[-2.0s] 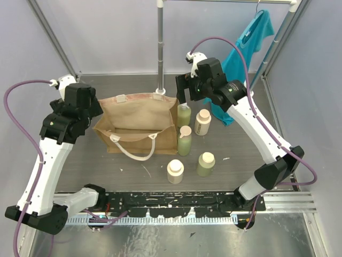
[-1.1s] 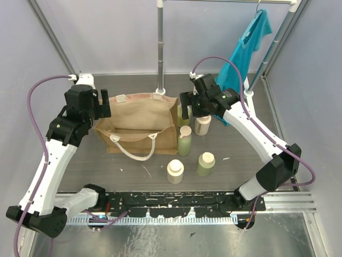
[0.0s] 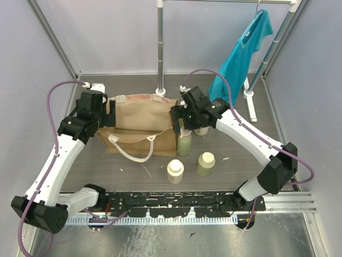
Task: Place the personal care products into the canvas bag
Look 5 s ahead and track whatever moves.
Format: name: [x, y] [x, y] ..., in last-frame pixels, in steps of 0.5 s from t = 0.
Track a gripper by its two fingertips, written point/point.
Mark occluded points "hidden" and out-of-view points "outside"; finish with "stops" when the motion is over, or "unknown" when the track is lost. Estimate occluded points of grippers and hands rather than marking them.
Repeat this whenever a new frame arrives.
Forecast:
tall green bottle with beige pump: [184, 141] [184, 141] [184, 135] [186, 113] [179, 95] [175, 88] [163, 99] [149, 106] [152, 117] [159, 124] [166, 125]
left gripper: [103, 102]/[112, 101] [99, 110]/[103, 110] [100, 111]/[103, 111] stops
right gripper: [177, 133]/[188, 130] [176, 138]/[187, 135] [181, 132]/[188, 130] [181, 112]/[190, 110] [178, 97]/[187, 95] [177, 88]/[185, 90] [160, 94]/[169, 95] [145, 100]/[153, 100] [147, 113]/[155, 110] [154, 123]/[161, 120] [161, 124]/[168, 121]

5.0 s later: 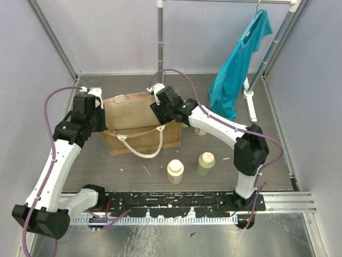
beige bottle with dark lettering: [203, 123] [203, 123] [203, 123] [203, 123] [203, 123] [203, 123] [203, 123] [203, 123] [203, 123] [201, 110] [176, 74]
right gripper: [162, 124]/[168, 121] [159, 121]/[167, 116] [173, 109]/[186, 105] [196, 123]/[207, 122] [196, 119]/[207, 118] [196, 123]/[205, 122] [195, 125]/[204, 123] [195, 125]/[203, 123] [197, 125]/[205, 122] [197, 111]/[206, 111] [174, 76]/[183, 82]

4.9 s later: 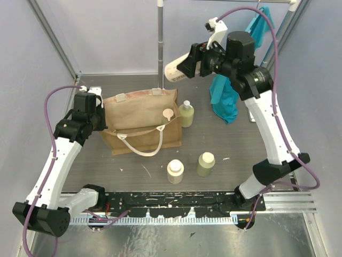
beige bottle with dark lettering: [183, 67] [147, 104] [148, 113] [152, 123] [154, 128] stops
right gripper: [181, 70]/[190, 77] [144, 103]/[153, 104] [143, 114]/[152, 112] [146, 124]/[153, 119] [148, 128]/[155, 124] [144, 122]/[153, 116] [157, 97]/[169, 93] [182, 88]/[193, 85] [183, 99]/[194, 96] [182, 111]/[191, 106] [180, 115]/[188, 110]

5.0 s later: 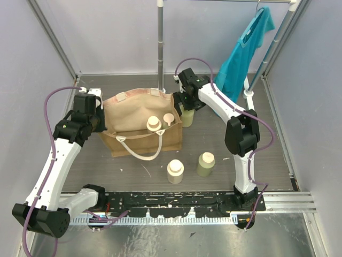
yellow-green bottle with white pump: [186, 114] [186, 114] [186, 114] [186, 107] [183, 90] [168, 83] [145, 106] [141, 115] [138, 123] [139, 129] [140, 131]
right gripper: [180, 115]/[188, 110] [180, 115]/[187, 111] [181, 115]/[186, 111] [180, 108]/[186, 103] [179, 94]/[188, 90] [168, 89]/[179, 85] [145, 110]/[157, 105] [139, 119]/[150, 114] [136, 128]/[145, 122] [136, 134]/[144, 129] [137, 136]/[144, 131]

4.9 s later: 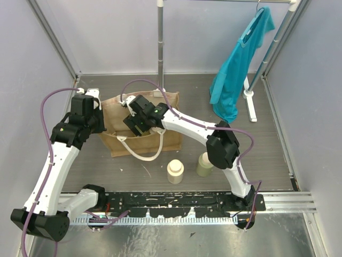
short green bottle with cream cap: [206, 164] [206, 164] [206, 164] [206, 164] [206, 164] [206, 164] [205, 164] [204, 160] [201, 138] [190, 102] [170, 82]
right gripper: [137, 136]/[144, 131] [137, 135]/[145, 129] [146, 125]/[157, 120] [170, 117]/[182, 114] [189, 145]/[200, 141] [193, 162]/[203, 158] [195, 167]/[204, 163] [194, 162]/[203, 158] [191, 142]/[200, 139] [182, 111]/[192, 109] [169, 95]/[179, 92]

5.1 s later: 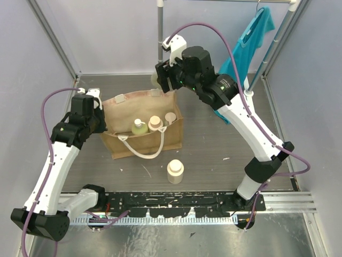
yellow-green bottle with white pump: [139, 131] [139, 131] [139, 131] [140, 131] [142, 130] [144, 129] [146, 129] [146, 128] [146, 127] stops
short green bottle with cream cap: [163, 79] [135, 105] [127, 117] [127, 123] [127, 129] [131, 132] [131, 134] stops
right gripper: [165, 93]/[175, 89] [138, 115]/[147, 110] [128, 124]/[137, 119] [125, 129]/[133, 124] [123, 135]/[131, 130] [125, 138]/[133, 133] [125, 137]/[133, 135] [125, 137]/[134, 135] [127, 134]/[136, 131] [137, 124]/[147, 117] [167, 146]/[178, 139]

